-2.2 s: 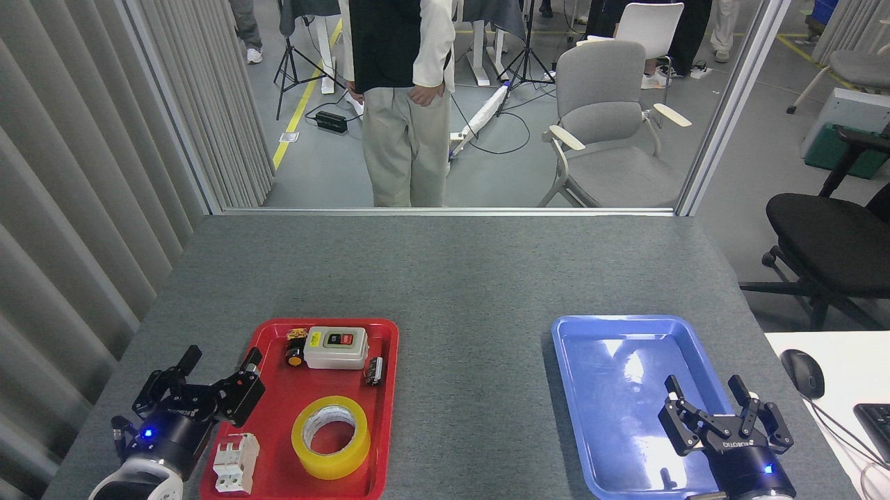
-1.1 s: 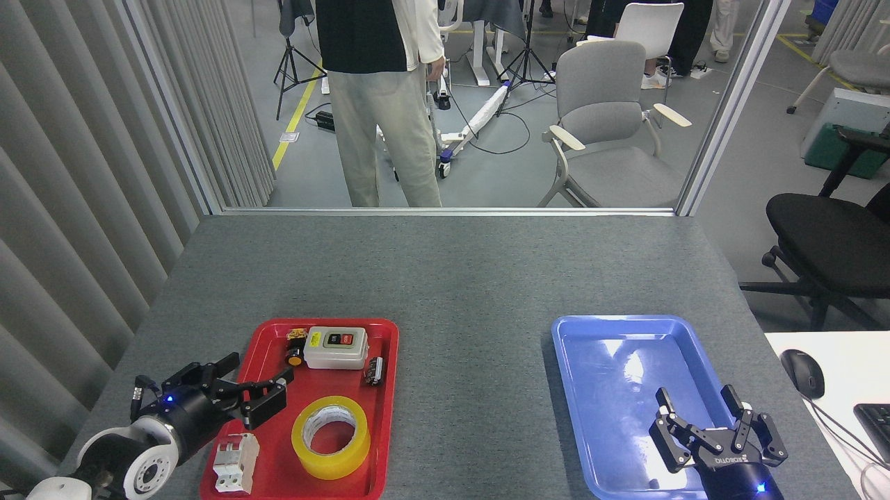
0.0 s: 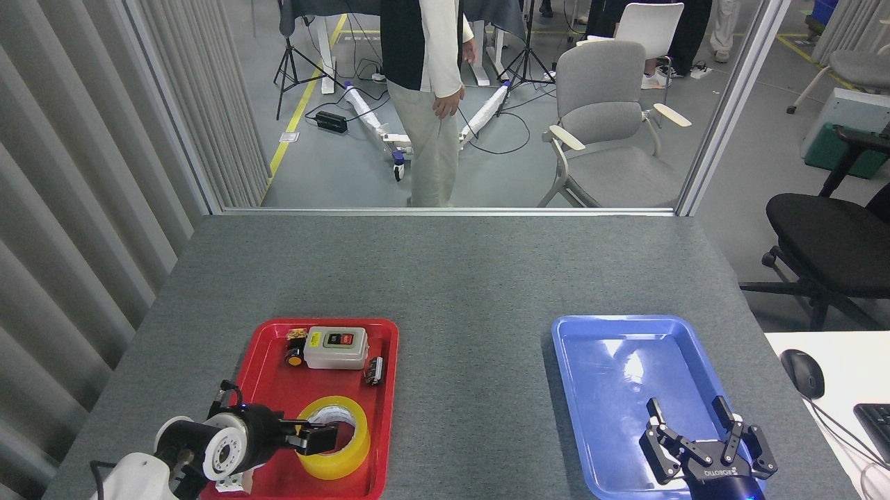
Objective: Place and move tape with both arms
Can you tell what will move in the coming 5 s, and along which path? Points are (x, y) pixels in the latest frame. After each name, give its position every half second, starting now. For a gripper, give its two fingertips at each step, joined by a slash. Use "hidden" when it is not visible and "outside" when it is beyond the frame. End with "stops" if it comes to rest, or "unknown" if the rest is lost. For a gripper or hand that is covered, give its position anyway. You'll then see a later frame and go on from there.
yellow tape roll: (331, 437) (331, 437) (331, 437) (331, 437) (335, 442) (340, 430) (346, 369) (377, 308) (495, 362) (531, 385) (532, 384)
robot's left gripper: (286, 416)/(336, 426) (293, 418)/(340, 426) (289, 422)/(331, 429) (295, 419)/(333, 427) (316, 432)/(321, 434) (323, 430)/(323, 430) (334, 361)/(334, 361) (364, 288)/(364, 288) (497, 349)/(497, 349) (522, 373)/(522, 373) (524, 372)/(524, 372)
robot's right gripper: (712, 398)/(652, 401) (712, 399)/(651, 403) (713, 399)/(653, 403) (713, 392)/(653, 397) (706, 390)/(646, 396) (704, 392)/(644, 399) (695, 391)/(637, 402) (676, 392)/(623, 411) (632, 390)/(592, 430) (618, 372)/(579, 415) (649, 390)/(604, 424)

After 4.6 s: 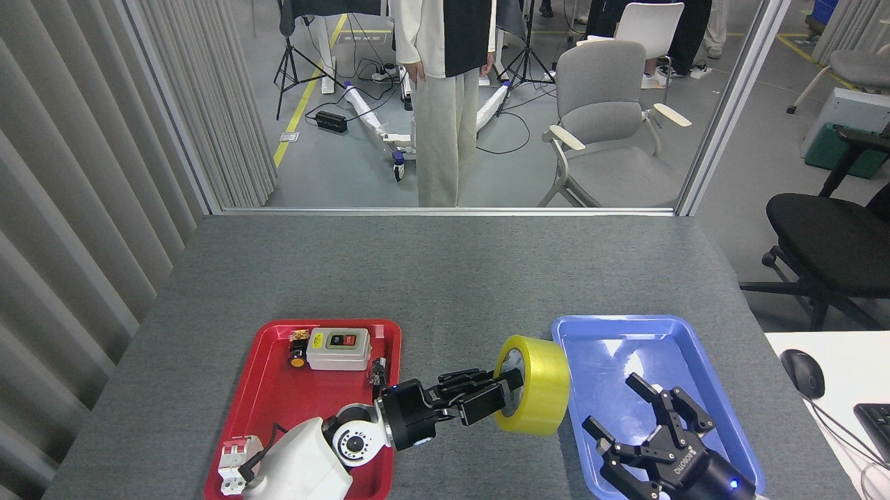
yellow tape roll: (531, 385) (533, 383) (534, 383) (533, 383) (532, 383) (534, 387) (538, 393) (538, 396) (593, 382) (692, 364) (738, 389)
robot's left gripper: (523, 373)/(523, 373) (524, 372)/(524, 372) (525, 373)/(525, 373) (524, 372)/(524, 372) (524, 371)/(524, 371) (526, 373)/(526, 373) (525, 373)/(532, 382) (502, 367)/(521, 385) (451, 355)/(474, 366) (322, 336)/(357, 346) (223, 352)/(278, 361)
robot's right gripper: (630, 379)/(590, 420) (640, 384)/(596, 419) (622, 382)/(579, 422) (608, 387)/(572, 438) (568, 407)/(541, 472) (524, 406)/(503, 470) (499, 430)/(499, 430) (499, 429)/(499, 429) (531, 391)/(531, 391) (646, 368)/(646, 368) (692, 389)/(692, 389)

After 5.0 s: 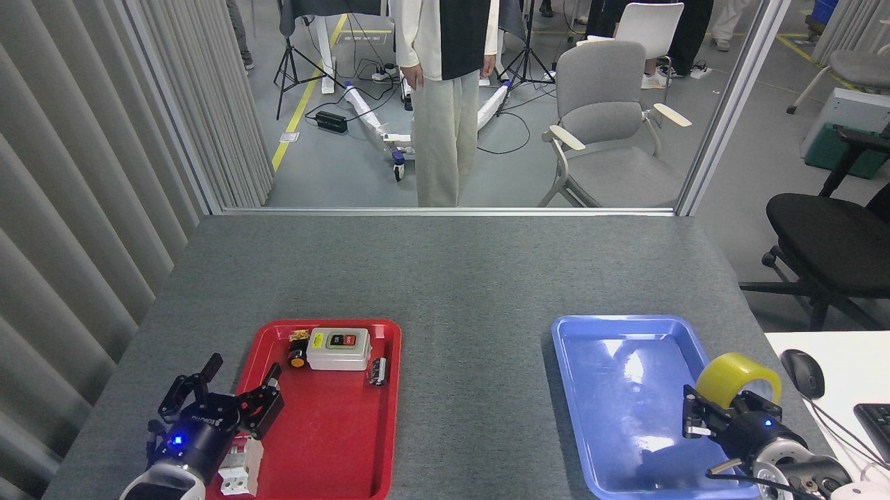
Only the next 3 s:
yellow tape roll: (738, 389) (708, 394) (724, 397) (701, 403) (679, 408) stops
robot's left gripper: (223, 352)/(278, 361) (229, 368)/(284, 378) (230, 366)/(285, 375) (242, 369)/(295, 377) (245, 364)/(298, 373) (246, 358)/(299, 366) (229, 357)/(283, 360)
robot's right gripper: (692, 389)/(692, 389) (711, 381)/(657, 385) (717, 382)/(662, 385) (705, 397)/(653, 392) (713, 340)/(663, 340) (743, 344)/(684, 343) (747, 385)/(682, 379)

